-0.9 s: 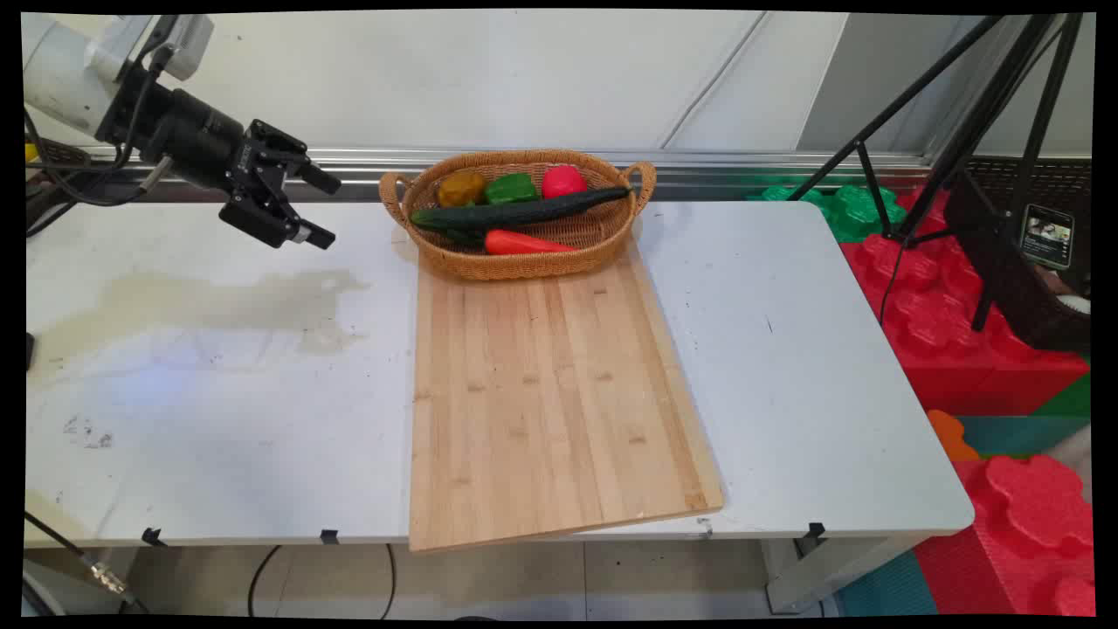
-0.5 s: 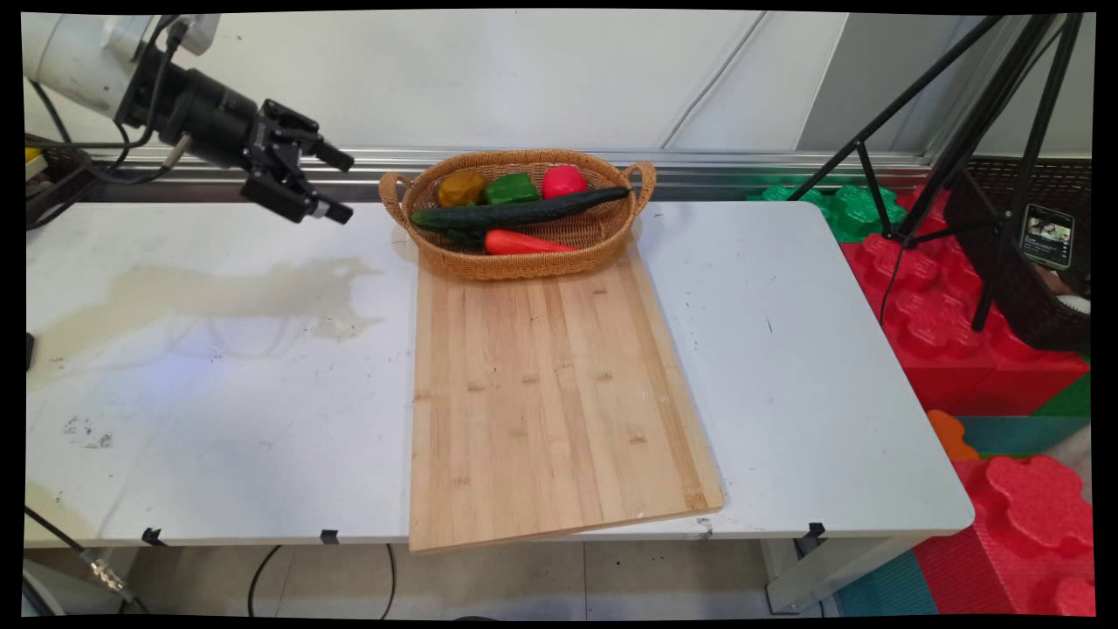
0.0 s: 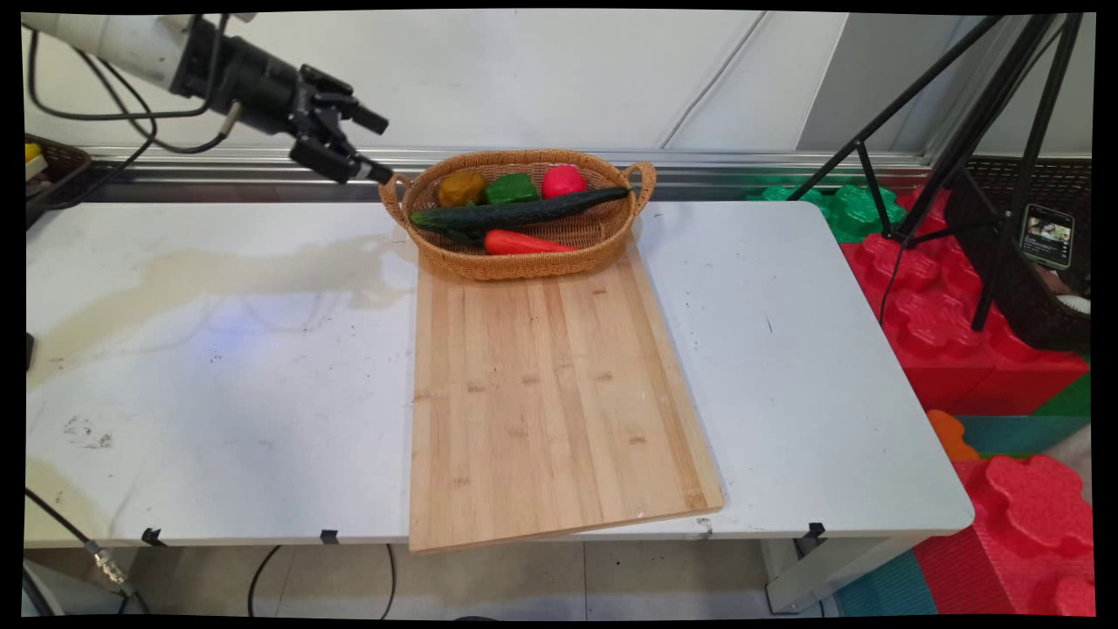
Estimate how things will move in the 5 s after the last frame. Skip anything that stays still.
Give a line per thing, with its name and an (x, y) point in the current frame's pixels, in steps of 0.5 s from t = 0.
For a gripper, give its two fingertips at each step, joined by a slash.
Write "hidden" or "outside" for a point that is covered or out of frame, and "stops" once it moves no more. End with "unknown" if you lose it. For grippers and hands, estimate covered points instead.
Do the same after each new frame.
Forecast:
long dark green cucumber: (519, 211) (519, 211) (519, 211) (519, 211) (519, 211) (519, 211) (519, 211) (519, 213) (517, 208) (505, 190) (493, 172)
black robot gripper: (390, 176)/(386, 126) (439, 160)/(432, 111) (455, 168)/(445, 121) (480, 180)/(469, 136) (507, 200)/(499, 158) (517, 213)/(517, 174) (524, 222)/(528, 183) (527, 218)/(531, 199) (526, 211)/(529, 194) (513, 192)/(519, 175) (500, 173)/(508, 156)

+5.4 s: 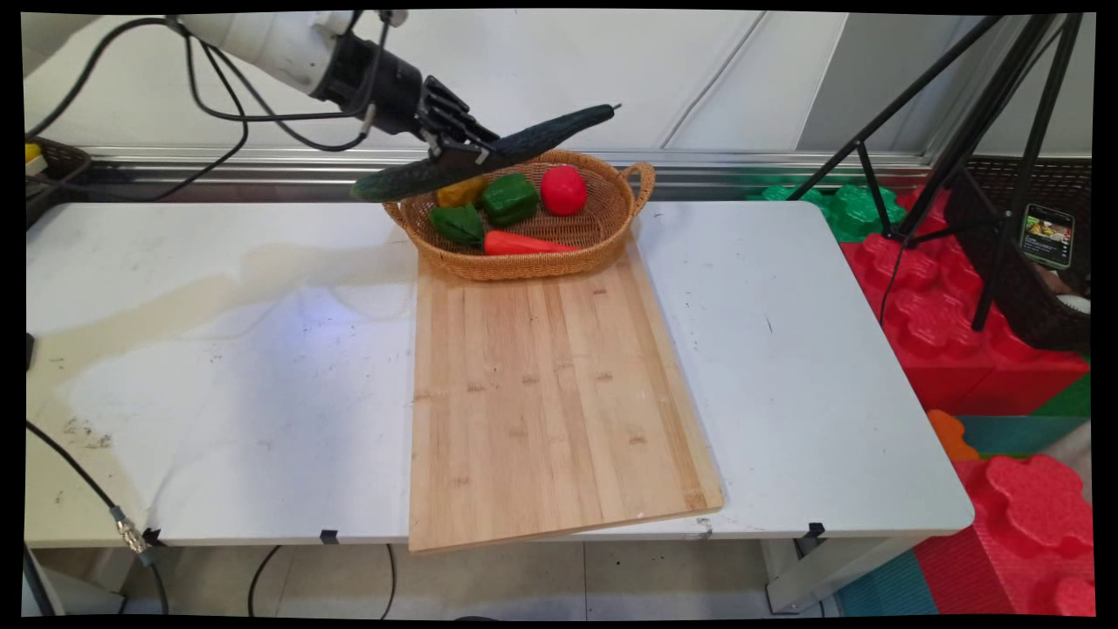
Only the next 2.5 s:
long dark green cucumber: (484, 157) (489, 217) (494, 277) (508, 315) (529, 338) (550, 362)
black robot gripper: (489, 157)/(500, 142) (494, 219)/(505, 201) (498, 281)/(511, 261) (513, 320)/(526, 299) (536, 344)/(548, 324) (558, 367)/(569, 348)

